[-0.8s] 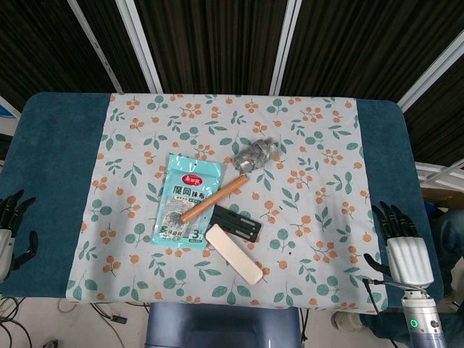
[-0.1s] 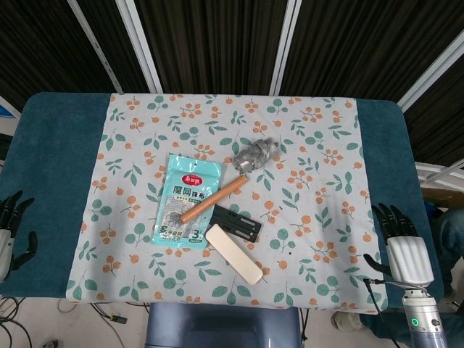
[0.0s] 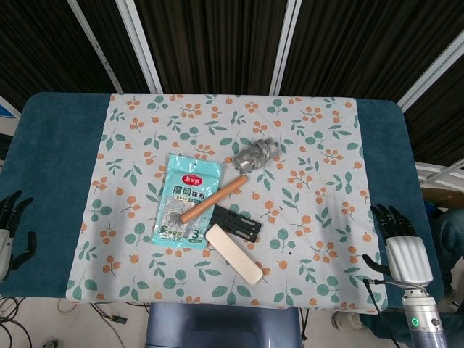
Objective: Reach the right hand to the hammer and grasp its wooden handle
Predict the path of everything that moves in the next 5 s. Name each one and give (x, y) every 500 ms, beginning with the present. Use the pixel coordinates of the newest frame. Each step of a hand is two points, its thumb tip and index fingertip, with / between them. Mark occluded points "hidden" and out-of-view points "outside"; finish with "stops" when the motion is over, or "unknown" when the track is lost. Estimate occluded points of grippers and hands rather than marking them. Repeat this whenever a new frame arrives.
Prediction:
wooden hammer handle: (214, 199) (214, 199) (214, 199) (214, 199) (214, 199) (214, 199) (215, 200) (216, 202) (217, 203) (222, 197) (228, 191)
right robot hand: (363, 255)/(370, 206) (346, 241)/(348, 191) (283, 212)/(270, 167) (253, 209)/(237, 177) (234, 207)/(217, 182) (223, 208)/(211, 188) (218, 208)/(210, 192) (218, 209)/(210, 194) (219, 209)/(210, 194) (224, 203)/(214, 188) (228, 198)/(220, 182)

